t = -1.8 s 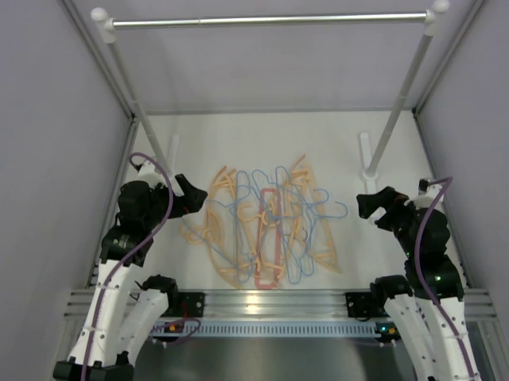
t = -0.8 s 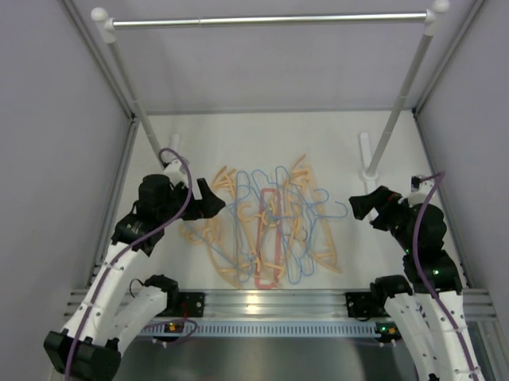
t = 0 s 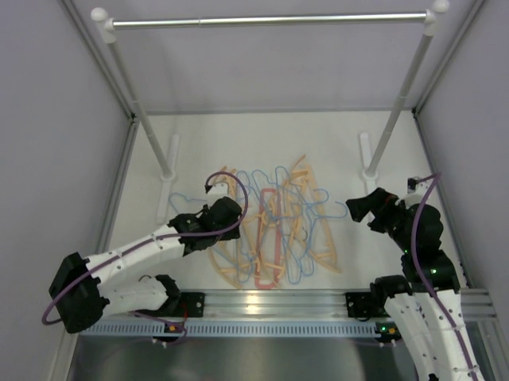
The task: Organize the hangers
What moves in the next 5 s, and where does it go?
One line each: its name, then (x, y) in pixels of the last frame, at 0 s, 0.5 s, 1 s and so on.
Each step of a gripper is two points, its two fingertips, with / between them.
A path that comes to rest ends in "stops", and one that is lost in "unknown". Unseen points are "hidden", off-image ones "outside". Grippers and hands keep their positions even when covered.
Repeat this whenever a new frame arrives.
blue wire hanger: (220, 225) (220, 225) (220, 223) (220, 222) (222, 218) (227, 208) (236, 177) (237, 136) (217, 106) (197, 87) (179, 80)
robot's left gripper: (224, 228)/(236, 227) (229, 230)/(240, 230) (233, 230)/(241, 230) (236, 229)/(237, 229) (235, 225)/(235, 225) (237, 214)/(237, 214) (248, 193)/(248, 193) (245, 141)/(246, 141) (225, 113)/(225, 113) (201, 90)/(201, 90) (182, 85)/(182, 84)

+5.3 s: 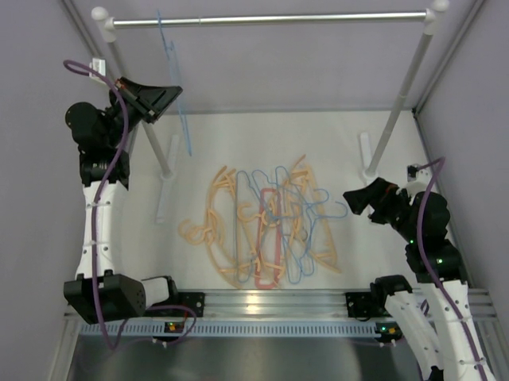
robot's left gripper: (179, 87)/(179, 87) (175, 92)/(175, 92) (163, 103)/(170, 96) (155, 79)/(164, 80) (279, 125)/(294, 129) (282, 197)/(295, 202) (258, 225)/(268, 230) (261, 237)/(270, 241) (261, 234)/(269, 237) (263, 235)/(270, 239) (266, 238)/(267, 239)
robot's right gripper: (345, 193)/(368, 199) (345, 193)/(368, 199) (345, 194)/(368, 200) (345, 195)/(369, 200) (350, 191)/(374, 196) (364, 192)/(390, 199) (364, 194)/(391, 202) (364, 195)/(390, 202) (363, 197)/(390, 204) stops

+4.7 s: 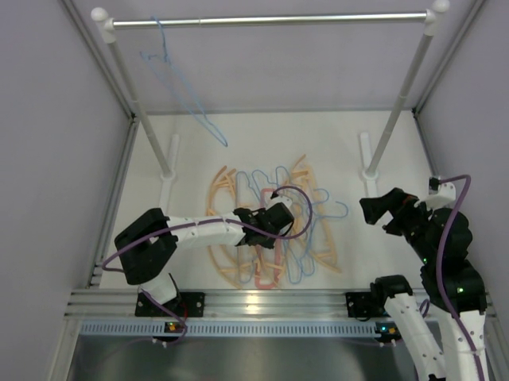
blue wire hanger: (252, 224) (256, 224) (260, 205) (269, 158) (270, 113) (232, 85) (210, 79) (198, 83) (196, 89) (194, 93) (190, 92)
robot's left gripper: (263, 236)/(269, 239) (266, 238)/(266, 238) (267, 228)/(267, 228) (295, 183)/(295, 183) (281, 116)/(281, 116) (241, 87)/(241, 87) (217, 77)/(217, 77) (206, 83)/(206, 83) (204, 90)/(204, 88) (196, 102)/(200, 94) (191, 127)/(199, 120)

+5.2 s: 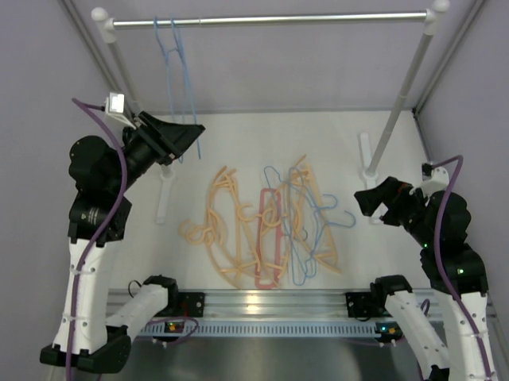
blue wire hanger: (309, 224) (309, 224) (309, 224) (309, 224) (309, 224) (309, 224) (311, 223) (308, 211) (289, 166) (240, 107) (217, 91)
robot's left gripper: (194, 130)/(201, 125) (301, 156)/(318, 161) (305, 218)/(317, 224) (320, 225)/(330, 231) (320, 226)/(329, 231) (319, 230)/(327, 235) (320, 234)/(321, 235) (323, 223)/(323, 223) (301, 169)/(301, 169) (249, 105)/(249, 105) (221, 80)/(221, 80)
robot's right gripper: (357, 192)/(383, 198) (357, 193)/(383, 199) (365, 193)/(393, 199) (374, 193)/(404, 200) (375, 195)/(404, 202) (375, 195)/(404, 202) (374, 197)/(403, 204) (374, 197)/(403, 204) (376, 194)/(406, 201) (376, 191)/(406, 198) (374, 190)/(404, 197)

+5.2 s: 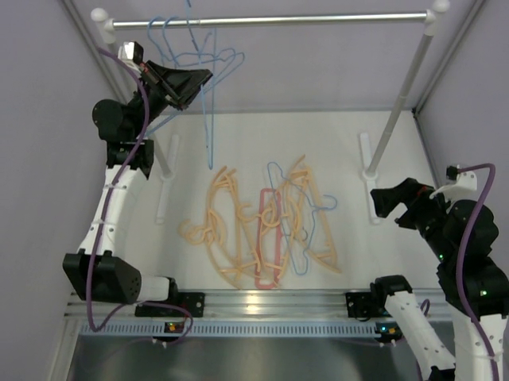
blue wire hanger: (205, 84) (201, 83) (202, 83) (203, 85) (203, 85) (202, 85) (200, 90) (199, 94) (198, 95) (200, 92) (203, 86)
robot's left gripper: (208, 69)/(208, 69) (202, 67)/(202, 67) (203, 69)/(203, 69) (204, 71)/(204, 71) (206, 73)/(206, 73) (205, 73)/(205, 73) (204, 78)/(202, 74) (204, 87)/(199, 76) (193, 108)/(196, 101) (169, 120)/(181, 117) (156, 124)/(169, 122)
robot's right gripper: (374, 189)/(404, 196) (373, 189)/(403, 196) (373, 189)/(403, 196) (373, 189)/(403, 196) (372, 189)/(402, 197) (372, 189)/(402, 197) (371, 190)/(401, 198) (371, 190)/(401, 198) (371, 191)/(401, 198) (368, 194)/(398, 201) (367, 195)/(396, 203)

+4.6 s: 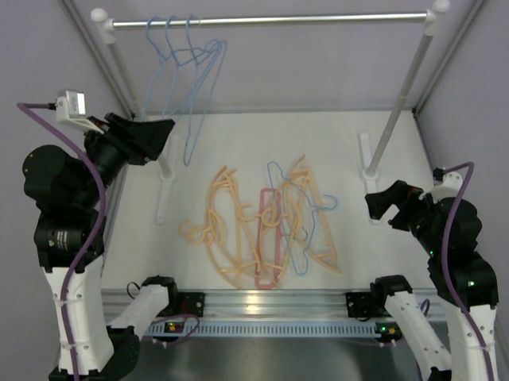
blue wire hanger: (298, 214) (298, 214) (298, 214) (298, 214) (298, 214) (298, 214) (298, 214) (302, 212) (305, 206) (309, 184) (290, 140)
robot's left gripper: (155, 121)/(170, 118) (159, 118)/(171, 118) (167, 89)/(178, 90) (251, 130)/(264, 135) (286, 207)/(298, 214) (310, 222)/(320, 229) (309, 230)/(318, 236) (311, 231)/(313, 232) (312, 230)/(312, 230) (322, 199)/(322, 199) (308, 147)/(308, 147)
robot's right gripper: (368, 194)/(397, 202) (366, 195)/(395, 203) (366, 195)/(394, 202) (367, 189)/(396, 197) (376, 183)/(405, 192) (380, 187)/(410, 196) (381, 188)/(411, 197) stops

